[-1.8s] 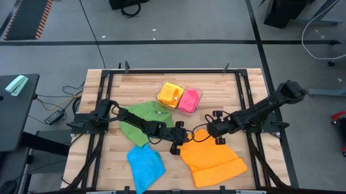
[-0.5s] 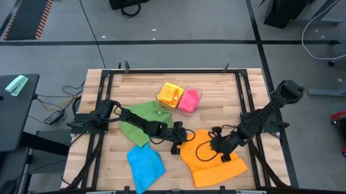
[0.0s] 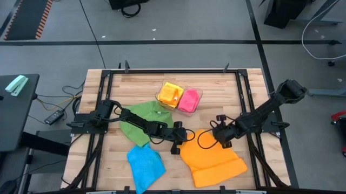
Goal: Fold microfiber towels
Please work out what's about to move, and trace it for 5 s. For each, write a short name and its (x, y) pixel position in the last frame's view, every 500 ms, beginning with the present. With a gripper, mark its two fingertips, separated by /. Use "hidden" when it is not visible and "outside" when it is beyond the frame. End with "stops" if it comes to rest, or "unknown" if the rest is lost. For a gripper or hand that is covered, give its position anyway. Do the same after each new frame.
orange microfiber towel: (210, 160) (209, 164) (209, 167) (209, 167) (209, 167) (209, 167) (209, 167) (209, 165) (209, 163) (208, 161) (208, 159)
robot's right gripper: (216, 134)/(216, 131) (212, 160)/(211, 158) (208, 169)/(207, 168) (203, 157)/(200, 152) (200, 155)/(196, 148) (208, 159)/(206, 157) (216, 164)/(215, 162) (219, 159)/(218, 157) (211, 147)/(210, 145) (201, 145)/(201, 143) (201, 123)/(201, 122)

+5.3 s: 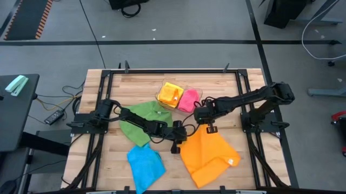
orange microfiber towel: (208, 156) (207, 153) (204, 150) (202, 148) stops
robot's left gripper: (185, 139)/(185, 140) (178, 137)/(179, 138) (175, 136)/(175, 137) (174, 136)/(175, 138) (176, 136)/(176, 139) (176, 136)/(176, 139) (176, 136)/(177, 139) (177, 134)/(178, 138) (188, 148)/(188, 155) (188, 162)/(188, 168) (187, 163)/(188, 169)
robot's right gripper: (205, 119)/(204, 118) (206, 118)/(206, 116) (204, 128)/(203, 122) (210, 149)/(208, 143) (223, 157)/(220, 151) (231, 167)/(228, 160) (232, 165)/(229, 159) (232, 163)/(231, 162) stops

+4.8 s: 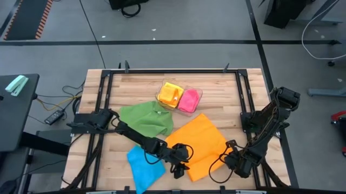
orange microfiber towel: (201, 147) (201, 147) (201, 147) (201, 148) (201, 148) (201, 149) (202, 151) (199, 149) (195, 145) (193, 144) (192, 144)
robot's left gripper: (188, 163)/(189, 169) (187, 165)/(188, 171) (187, 164)/(189, 169) (188, 166)/(188, 167) (192, 174)/(192, 175) (196, 179)/(196, 179) (197, 187)/(197, 187) (184, 171)/(184, 171) (173, 155)/(173, 155) (166, 144)/(166, 145) (167, 146)/(168, 147)
robot's right gripper: (231, 161)/(230, 160) (230, 161)/(230, 160) (230, 161)/(230, 160) (230, 161)/(230, 160) (233, 162)/(233, 160) (241, 167)/(240, 165) (240, 165)/(239, 164) (224, 145)/(224, 144) (213, 128)/(213, 127) (208, 124)/(208, 122) (207, 132)/(206, 128)

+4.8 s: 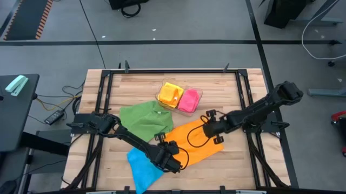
orange microfiber towel: (192, 144) (191, 144) (193, 147) (197, 153) (199, 154) stops
robot's left gripper: (167, 145)/(167, 146) (168, 146)/(168, 147) (164, 142)/(166, 148) (171, 150)/(172, 156) (173, 150)/(174, 156) (175, 153)/(175, 157) (175, 155)/(175, 155) (174, 157)/(174, 158) stops
robot's right gripper: (207, 128)/(207, 126) (207, 145)/(205, 139) (207, 155)/(205, 150) (215, 167)/(212, 162) (213, 160)/(211, 155) (213, 158)/(211, 153) (212, 152)/(210, 147) (213, 146)/(211, 142) (213, 143)/(211, 138) (217, 152)/(215, 148) (217, 152)/(216, 150)

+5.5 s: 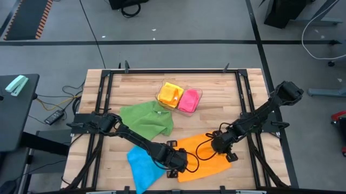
orange microfiber towel: (200, 157) (200, 157) (200, 156) (199, 153) (199, 152) (199, 150) (199, 150) (199, 150) (199, 149) (202, 143) (203, 141)
robot's left gripper: (177, 158)/(177, 162) (176, 158)/(176, 158) (174, 153)/(174, 153) (172, 144)/(172, 145) (173, 141)/(173, 141) (173, 136)/(174, 141) (179, 148)/(179, 153) (180, 143)/(180, 148) (180, 144)/(180, 148) (181, 146)/(181, 151) (181, 147)/(178, 154)
robot's right gripper: (219, 154)/(219, 154) (219, 152)/(219, 152) (217, 142)/(217, 141) (214, 132)/(214, 131) (215, 129)/(215, 129) (216, 130)/(215, 127) (219, 139)/(218, 135) (213, 159)/(211, 154) (222, 157)/(220, 153) (226, 129)/(226, 125) (216, 146)/(215, 141)

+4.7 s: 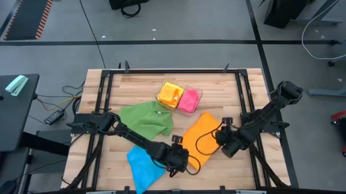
orange microfiber towel: (203, 141) (203, 141) (203, 142) (200, 146) (198, 149) (197, 151) (197, 151) (197, 151) (199, 148) (201, 143) (201, 141)
robot's left gripper: (182, 149)/(181, 154) (180, 144)/(177, 150) (178, 143)/(176, 147) (177, 154)/(177, 154) (178, 167)/(178, 168) (177, 165)/(177, 166) (177, 165)/(177, 165) (178, 164)/(178, 165) (180, 164)/(180, 164) (185, 149)/(185, 150) (186, 144)/(186, 145)
robot's right gripper: (220, 135)/(220, 131) (216, 146)/(215, 142) (214, 149)/(213, 144) (208, 158)/(207, 154) (209, 171)/(206, 166) (204, 185)/(199, 178) (203, 180)/(199, 176) (203, 176)/(202, 175) (209, 173)/(209, 173) (212, 165)/(212, 165) (212, 160)/(212, 159)

